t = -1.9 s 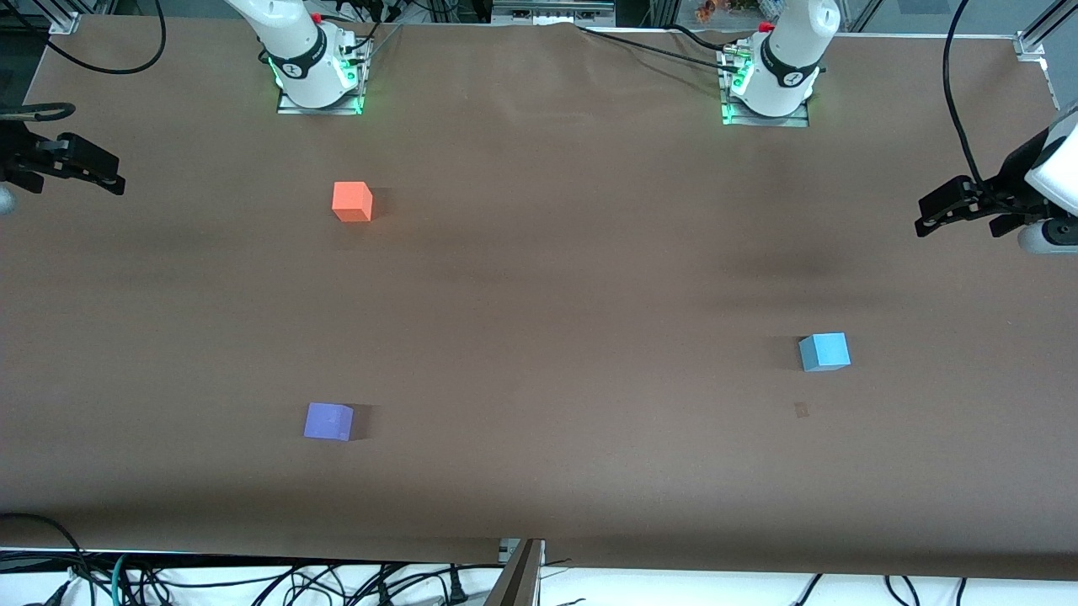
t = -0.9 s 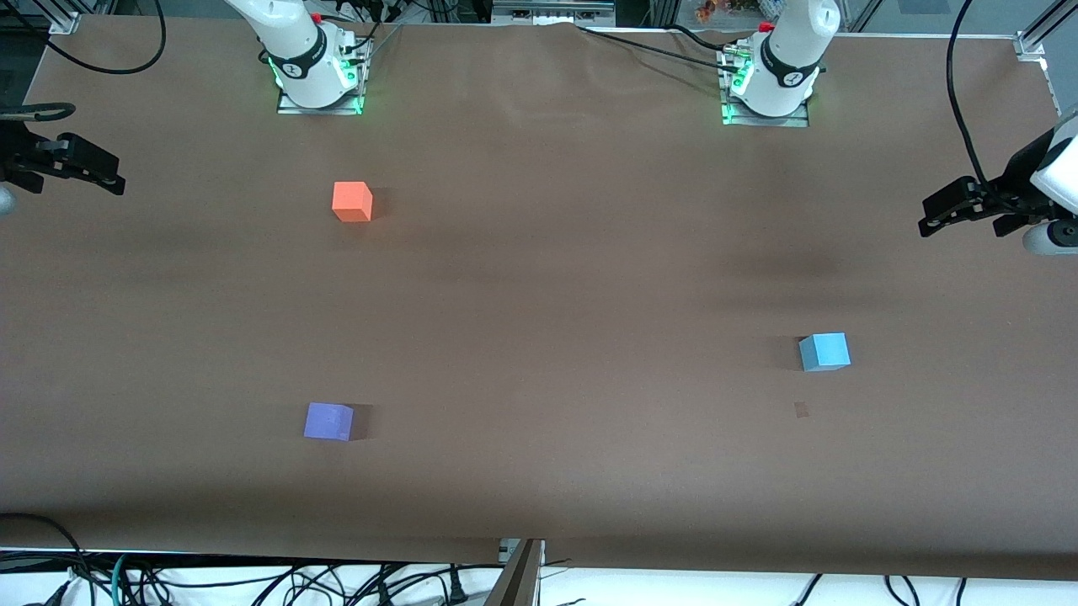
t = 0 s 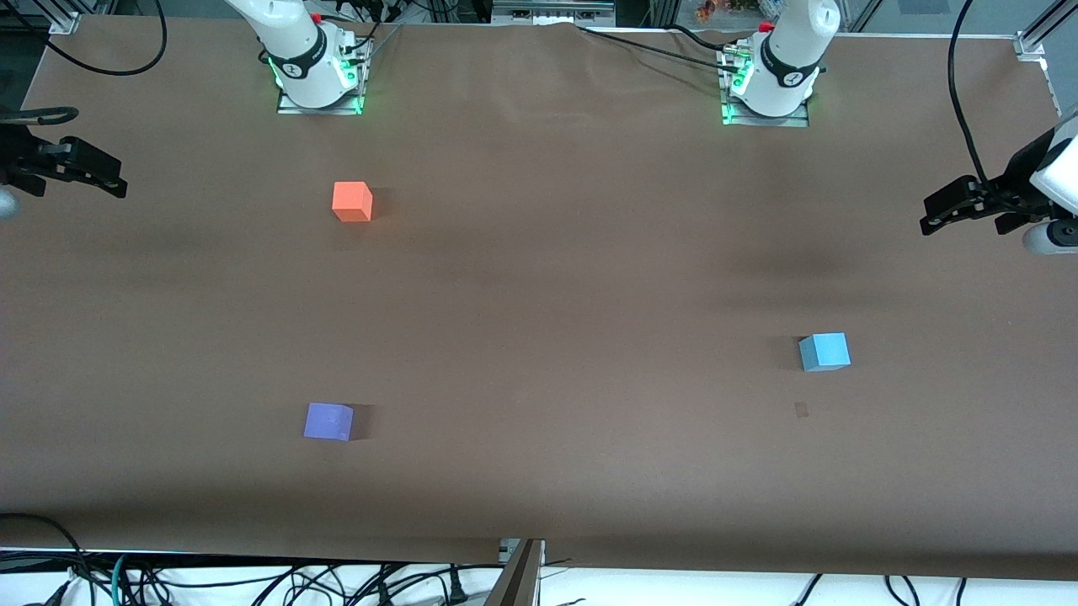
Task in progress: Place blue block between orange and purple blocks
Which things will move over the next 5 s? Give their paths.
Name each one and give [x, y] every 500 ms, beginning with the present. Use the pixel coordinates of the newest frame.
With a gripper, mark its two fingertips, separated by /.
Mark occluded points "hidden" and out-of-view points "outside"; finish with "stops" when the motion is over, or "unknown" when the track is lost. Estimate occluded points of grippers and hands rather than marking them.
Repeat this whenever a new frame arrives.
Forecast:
light blue block: [824, 352] [824, 352] [824, 352] [824, 352] [824, 352] [824, 352] [823, 352] [821, 352] [815, 351] [718, 335] [622, 318]
robot's left gripper: [926, 227]/[995, 226] [924, 227]/[992, 225] [923, 227]/[992, 226] [915, 232]/[982, 231] [876, 273]/[934, 270] [820, 341]/[867, 339] [810, 361]/[854, 358] [802, 360]/[843, 357] [806, 360]/[833, 359] [743, 354]/[770, 357] [608, 325]/[636, 325]
robot's right gripper: [47, 189]/[121, 191] [47, 190]/[121, 191] [47, 190]/[121, 192] [47, 190]/[121, 192] [47, 190]/[121, 192] [47, 190]/[121, 192] [50, 193]/[124, 195] [56, 199]/[129, 200] [75, 223]/[144, 224] [90, 235]/[157, 236] [93, 237]/[159, 237]

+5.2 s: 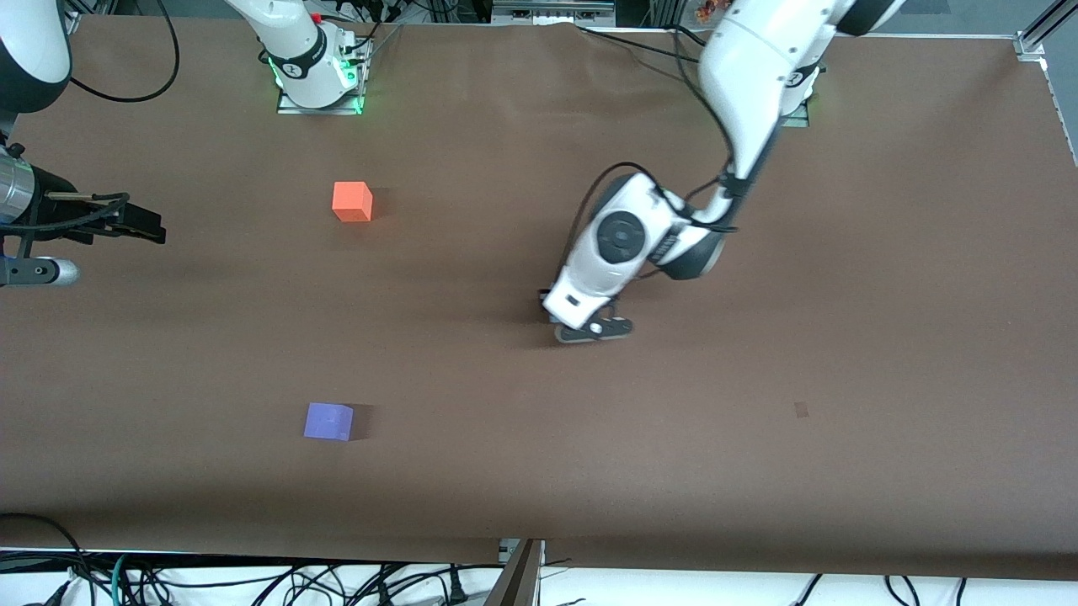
robot's left gripper: [551, 309]/[579, 306] [509, 313]/[536, 308] [493, 308]/[520, 303] [493, 306]/[537, 297] [563, 325]/[610, 308] [658, 306]/[713, 291] [800, 256]/[858, 247] [875, 218]/[941, 211] [896, 228]/[964, 220] [912, 212]/[982, 204] [913, 209]/[983, 200]
robot's right gripper: [94, 237]/[160, 237] [107, 245]/[171, 244] [147, 264]/[208, 261] [210, 281]/[269, 279] [268, 285]/[323, 286] [361, 292]/[414, 292] [443, 305]/[492, 307] [480, 316]/[526, 314] [481, 318]/[527, 315] [484, 311]/[528, 304] [483, 307]/[525, 299]

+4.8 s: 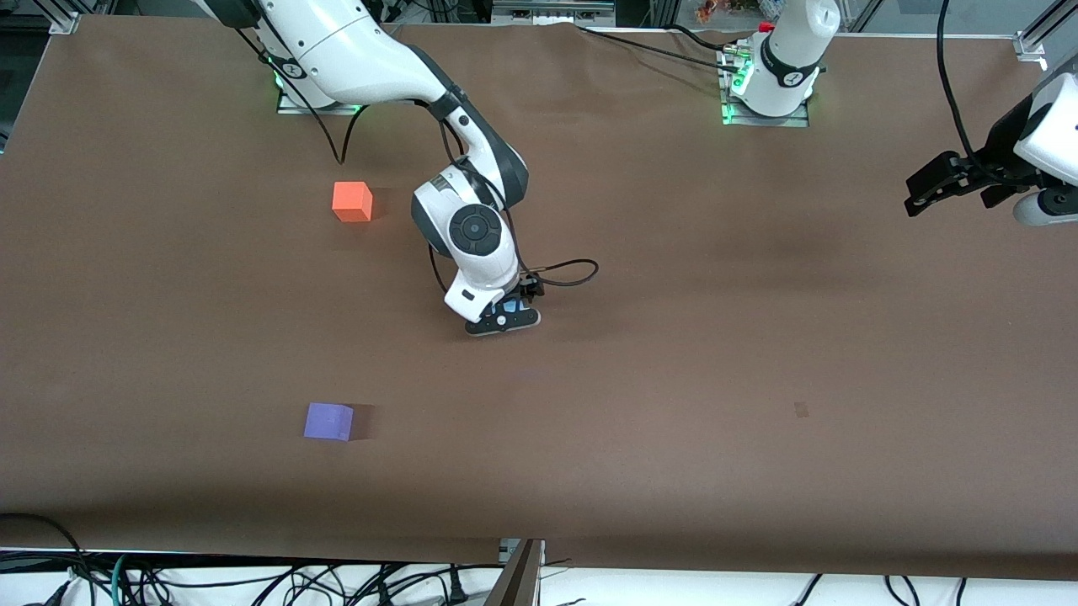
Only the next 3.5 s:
light blue block: [505, 303] [505, 303] [416, 308] [348, 310] [345, 306] stops
robot's left gripper: [911, 209]/[981, 200] [914, 210]/[984, 202] [910, 221]/[979, 215] [916, 212]/[986, 205] [921, 201]/[992, 195] [934, 211]/[1005, 203] stops
robot's right gripper: [482, 308]/[526, 300] [489, 307]/[517, 302] [389, 310]/[420, 310] [320, 306]/[349, 307] [319, 300]/[346, 302] [304, 307]/[350, 308] [241, 287]/[297, 286] [166, 244]/[229, 244]

